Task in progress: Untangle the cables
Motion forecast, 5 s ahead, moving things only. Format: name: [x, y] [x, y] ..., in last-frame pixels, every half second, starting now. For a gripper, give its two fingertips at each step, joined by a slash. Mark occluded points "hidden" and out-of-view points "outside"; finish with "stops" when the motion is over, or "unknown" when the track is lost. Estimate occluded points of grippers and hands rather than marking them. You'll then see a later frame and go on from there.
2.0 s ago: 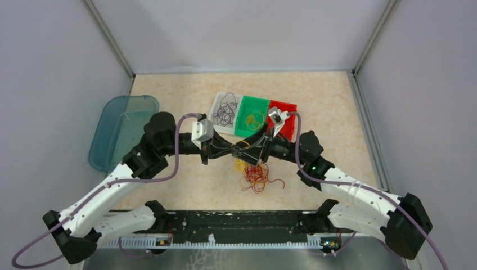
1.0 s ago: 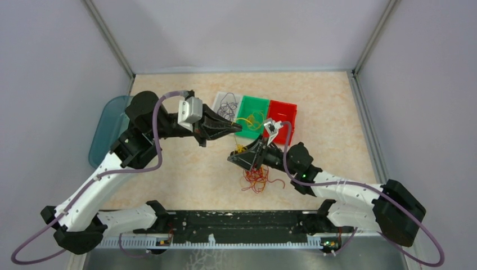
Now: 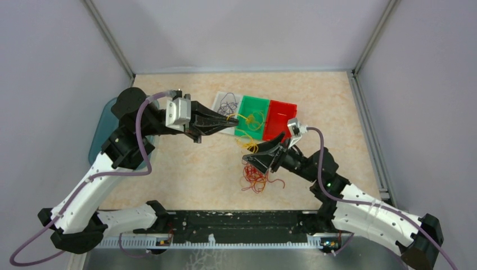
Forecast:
yellow cable: [247, 137] [245, 135] [245, 131] [244, 129] [243, 127] [241, 120] [236, 123] [239, 135] [257, 119] [255, 114] [254, 116]
robot's left gripper: [238, 122]/[238, 122] [240, 125]/[240, 125] [240, 127]/[240, 127] [241, 126]/[241, 126] [238, 114]/[238, 114] [221, 85]/[221, 85] [222, 93]/[222, 93] [243, 95]/[243, 95] [250, 83]/[250, 83] [256, 70]/[256, 70] [254, 105]/[255, 106]
robot's right gripper: [243, 155]/[248, 147] [248, 147]/[253, 141] [250, 134]/[257, 131] [239, 136]/[246, 134] [244, 140]/[251, 139] [259, 141]/[266, 141] [248, 144]/[258, 139] [264, 133]/[276, 133] [284, 135]/[297, 138] stops

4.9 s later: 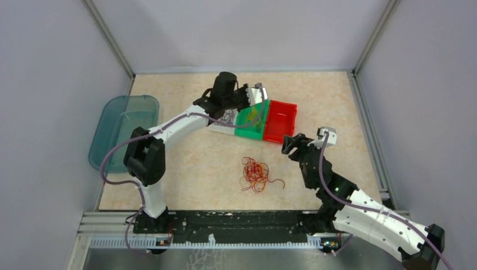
red cable bundle: [256, 174] [256, 174] [256, 174] [256, 174] [257, 174] [257, 175] [258, 175] [258, 175] [258, 175] [254, 167] [248, 167]
yellow cable: [256, 176] [256, 176] [256, 176] [256, 176] [257, 176] [257, 177] [258, 178] [258, 178] [258, 178] [255, 166] [249, 165]
robot's left gripper: [255, 98]/[255, 98] [253, 106]/[256, 123] [241, 108]/[242, 130] [233, 149]/[232, 166] [236, 170]/[235, 185] [249, 182]/[247, 188] [254, 181]/[251, 192] [253, 178]/[252, 183] [253, 178]/[253, 178] [252, 156]/[252, 156] [243, 154]/[243, 154]
robot's right gripper: [285, 135]/[298, 139] [285, 138]/[299, 141] [266, 148]/[282, 149] [253, 163]/[263, 163] [264, 158]/[268, 158] [271, 157]/[276, 158] [274, 157]/[279, 158] [275, 156]/[280, 157] [274, 156]/[279, 157] [263, 147]/[273, 147] [256, 142]/[265, 138]

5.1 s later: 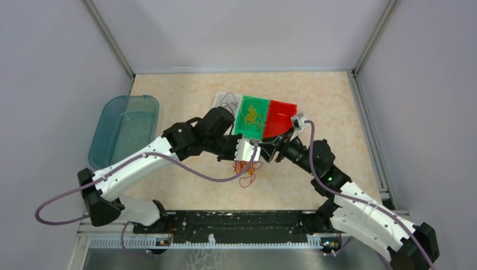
robot's left gripper: [243, 154]/[243, 154] [242, 154]/[242, 154] [246, 153]/[246, 153] [248, 155]/[248, 155] [246, 157]/[246, 157] [243, 158]/[243, 158] [241, 155]/[241, 155] [241, 147]/[236, 166] [238, 136]/[239, 160] [241, 146]/[245, 167] [250, 150]/[252, 160]
robot's right gripper: [254, 144]/[262, 138] [247, 155]/[252, 148] [248, 149]/[251, 146] [251, 147]/[256, 143] [244, 155]/[252, 148] [247, 149]/[256, 141] [244, 144]/[254, 135] [245, 137]/[246, 137] [245, 137]/[245, 137] [244, 134]/[245, 133] [240, 131]/[240, 131]

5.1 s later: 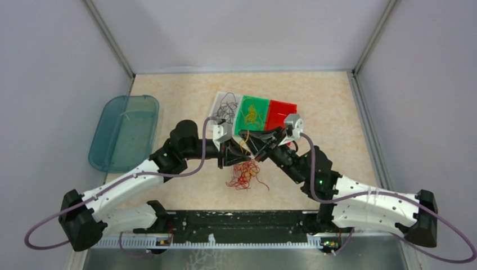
yellow cable: [247, 159] [245, 157] [243, 151] [240, 141] [236, 120] [228, 95] [214, 77] [190, 63] [152, 39] [206, 64] [253, 90]
robot's left gripper: [251, 155]/[251, 158] [243, 137]/[243, 137] [240, 135]/[240, 135] [240, 125]/[240, 125] [239, 98]/[239, 98] [231, 48]/[231, 48] [213, 23]/[213, 23] outside outside [200, 6]/[200, 6] [239, 37]/[239, 37]
robot's right gripper: [240, 130]/[240, 130] [241, 144]/[254, 131] [237, 153]/[249, 139] [227, 156]/[234, 148] [239, 163]/[247, 157] [239, 168]/[248, 161] [244, 169]/[251, 165] [248, 167]/[249, 167] [256, 170]/[257, 170] [253, 160]/[259, 157] [259, 154]/[266, 151]

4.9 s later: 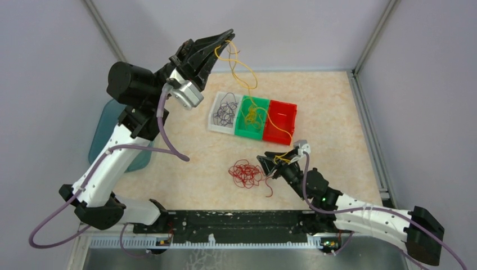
yellow cable: [250, 91] [264, 88] [267, 69] [264, 52] [261, 71] [258, 87] [256, 107] [254, 116] [252, 117] stops
robot's left gripper: [233, 32]/[233, 32] [254, 34]/[254, 34] [255, 5]/[255, 5] [257, 2]/[257, 2] [245, 32]/[245, 32] [249, 31]/[249, 31] [250, 82]/[250, 82] [251, 106]/[251, 106] [243, 110]/[243, 110] [247, 102]/[253, 115] [239, 77]/[249, 94]
robot's right gripper: [258, 155]/[265, 152] [262, 155]/[273, 152] [269, 159]/[283, 158] [275, 163]/[289, 163] [282, 157]/[295, 158] [284, 156]/[296, 158] [287, 155]/[297, 157] [286, 156]/[297, 158] [285, 153]/[295, 155] [284, 154]/[295, 155] [281, 127]/[290, 131]

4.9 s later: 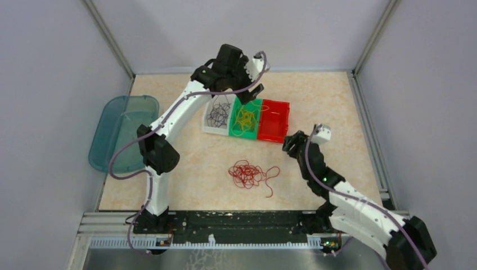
robot's left gripper: [244, 79]/[254, 97] [207, 80]/[220, 95] [204, 84]/[216, 98] [202, 86]/[214, 99] [200, 88]/[213, 100] [199, 89]/[211, 102] [200, 113]/[209, 127] [201, 118]/[208, 133] [201, 117]/[208, 133] [208, 125]/[212, 143] [227, 135]/[229, 154]
robot's right gripper: [285, 137]/[295, 141] [258, 111]/[266, 114] [262, 107]/[264, 108] [256, 102]/[256, 102] [242, 109]/[242, 109] [242, 108]/[249, 107] [248, 111]/[259, 110] [256, 166]/[263, 163] [257, 171]/[259, 170] [254, 154]/[254, 154] [238, 140]/[239, 140]

